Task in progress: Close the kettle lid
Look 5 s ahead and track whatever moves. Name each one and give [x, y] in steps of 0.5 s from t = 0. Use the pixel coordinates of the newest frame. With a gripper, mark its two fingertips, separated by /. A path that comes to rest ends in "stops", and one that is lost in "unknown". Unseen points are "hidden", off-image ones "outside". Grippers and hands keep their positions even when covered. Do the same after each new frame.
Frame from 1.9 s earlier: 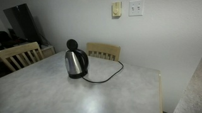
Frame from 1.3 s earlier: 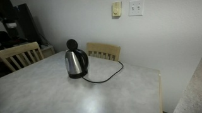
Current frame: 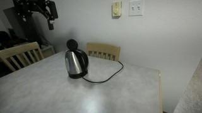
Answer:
gripper: [52, 29]/[33, 28] [54, 38]/[45, 36] [54, 31]/[54, 31] [62, 28]/[62, 28] [70, 39]/[70, 38] [69, 40]/[69, 40] [69, 40]/[69, 40] [68, 41]/[68, 41] [69, 40]/[69, 40] [69, 41]/[68, 41] [68, 43]/[68, 43]

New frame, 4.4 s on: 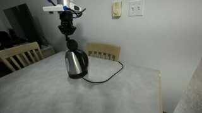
gripper: [69, 41]/[68, 41] [68, 43]/[68, 43] [67, 43]/[67, 43] [66, 42]/[66, 42] [65, 36]/[65, 36] [70, 35]/[69, 34] [52, 35]/[49, 34] [60, 38]/[60, 38] [71, 40]/[71, 40] [71, 41]/[70, 41] [69, 42]/[69, 42]

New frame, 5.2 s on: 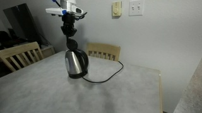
black kettle lid: [72, 45] [72, 45] [71, 46] [71, 47] [71, 47] [71, 47] [71, 47] [71, 47] [71, 48] [71, 49] [72, 50]
gripper: [69, 42]/[69, 42] [69, 43]/[69, 43] [68, 44]/[68, 44] [68, 45]/[68, 45] [68, 47]/[68, 47] [68, 47]/[68, 47] [68, 47]/[68, 47] [68, 47]/[68, 47] [71, 45]/[71, 45] [73, 48]/[73, 48] [73, 48]/[73, 48]

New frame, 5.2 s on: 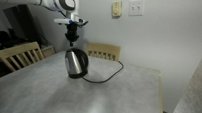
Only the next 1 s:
gripper: [72, 47]/[72, 46] [69, 41]/[69, 41] [68, 40]/[66, 40]

